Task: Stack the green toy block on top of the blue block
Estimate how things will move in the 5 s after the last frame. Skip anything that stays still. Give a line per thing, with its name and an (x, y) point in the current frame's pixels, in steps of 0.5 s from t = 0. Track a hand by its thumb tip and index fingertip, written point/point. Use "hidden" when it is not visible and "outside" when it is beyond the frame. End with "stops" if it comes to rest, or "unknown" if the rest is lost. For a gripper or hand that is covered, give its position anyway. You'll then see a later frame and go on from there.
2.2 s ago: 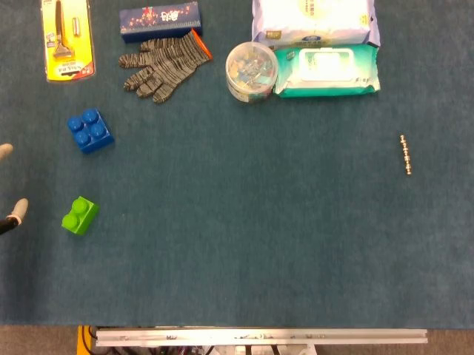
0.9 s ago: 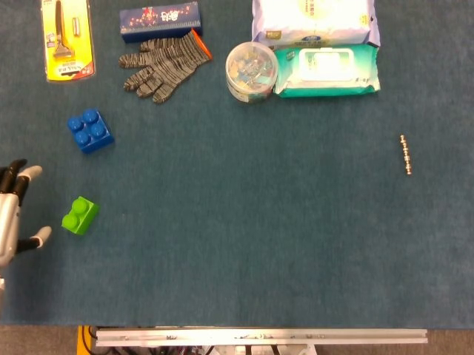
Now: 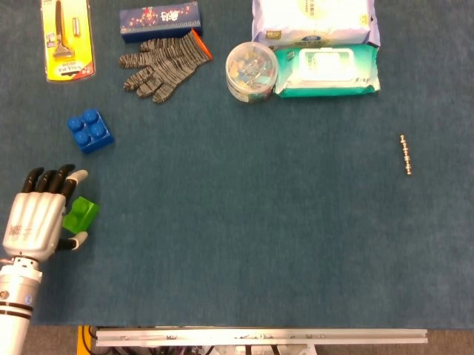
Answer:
green toy block: (80, 215) (80, 215) (71, 209) (68, 205) (68, 202) (68, 195) (56, 165) (71, 147) (82, 144) (77, 135) (78, 143)
white five-fingered robot hand: (85, 234)/(86, 173) (83, 231)/(83, 172) (69, 221)/(65, 166) (64, 217)/(60, 185) (62, 212)/(61, 190) (63, 205)/(60, 184) (50, 176)/(46, 154) (66, 158)/(62, 136) (76, 153)/(74, 131) (73, 146)/(68, 123) (72, 154)/(68, 132)

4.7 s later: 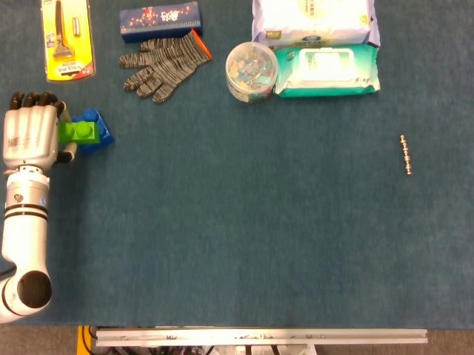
green toy block: (78, 132) (77, 149) (76, 154) (76, 141) (81, 128) (86, 118) (82, 115) (81, 116) (78, 118) (77, 119) (81, 120)
blue toy block: (90, 131) (90, 131) (90, 129) (88, 122) stops
white five-fingered robot hand: (74, 143)/(69, 121) (72, 160)/(67, 138) (71, 165)/(66, 142) (72, 152)/(67, 129) (77, 139)/(72, 116) (81, 128)/(77, 106) (77, 124)/(74, 103) (76, 125)/(73, 103) (73, 128)/(70, 106) (72, 130)/(68, 108) (76, 130)/(73, 109)

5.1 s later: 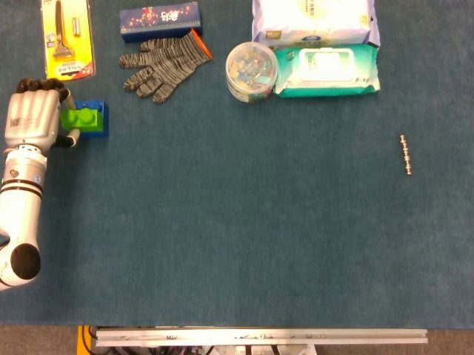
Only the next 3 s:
white five-fingered robot hand: (77, 130)/(73, 109) (77, 131)/(74, 110) (78, 132)/(76, 110) (78, 130)/(74, 110) (77, 129)/(72, 87) (58, 134)/(48, 81) (32, 156)/(21, 105)

